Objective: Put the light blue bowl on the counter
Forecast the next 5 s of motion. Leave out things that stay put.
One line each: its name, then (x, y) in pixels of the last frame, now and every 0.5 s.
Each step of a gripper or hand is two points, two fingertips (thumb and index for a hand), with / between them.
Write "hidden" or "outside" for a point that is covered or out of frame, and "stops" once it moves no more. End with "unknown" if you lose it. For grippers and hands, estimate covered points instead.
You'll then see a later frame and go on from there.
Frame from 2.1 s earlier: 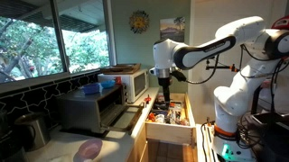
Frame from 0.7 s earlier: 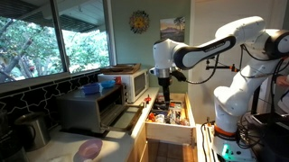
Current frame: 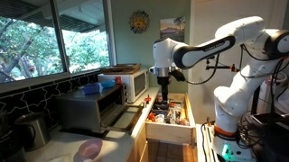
operator's hand: (268, 79)/(266, 82) outside outside (254, 82)/(252, 86) (252, 79)/(250, 83) (255, 76)/(253, 79) (261, 75)/(259, 79) (252, 83)/(250, 87) (259, 80)/(257, 84) (267, 78)/(264, 82) (268, 78)/(265, 81)
gripper: (165, 95)/(165, 104) (150, 80)/(145, 85) (146, 73)/(138, 77) (143, 76)/(133, 78) (139, 67)/(130, 72) (133, 67)/(128, 75) (132, 66)/(128, 73) (120, 74)/(119, 82) (113, 77)/(113, 85) (112, 80)/(112, 87) (109, 83)/(109, 86)

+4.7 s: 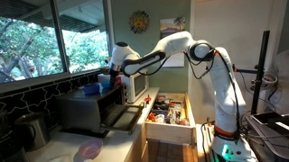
light blue bowl: (107, 84) (108, 81) (106, 79) (103, 78) (100, 77) (94, 86) (88, 99) (79, 114) (66, 131) (53, 148) (49, 155)
operator's hand: (267, 78)/(265, 82) (268, 77)/(265, 81) (269, 68)/(266, 71) (263, 67)/(260, 70) (256, 67)/(253, 71) (253, 71)/(251, 74) (252, 75)/(249, 79) (253, 81)/(250, 84) (257, 90)/(255, 94) (256, 93)/(254, 97) (250, 79)/(247, 83)
gripper: (111, 82)/(111, 88) (109, 84)/(109, 85) (108, 83)/(108, 84) (104, 77)/(104, 78) (103, 77)/(104, 77) (99, 85)/(99, 85) (95, 108)/(95, 108) (95, 111)/(95, 111) (80, 138)/(81, 139) (64, 149)/(65, 149) (59, 156)/(60, 157)

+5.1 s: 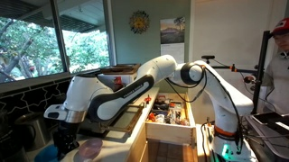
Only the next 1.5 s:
light blue bowl: (48, 156) (54, 160) hidden hidden
operator's hand: (249, 78)/(247, 81) (251, 82)/(249, 85) (251, 74)/(248, 77) (250, 65)/(247, 69)
gripper: (60, 157)/(61, 157) outside outside outside

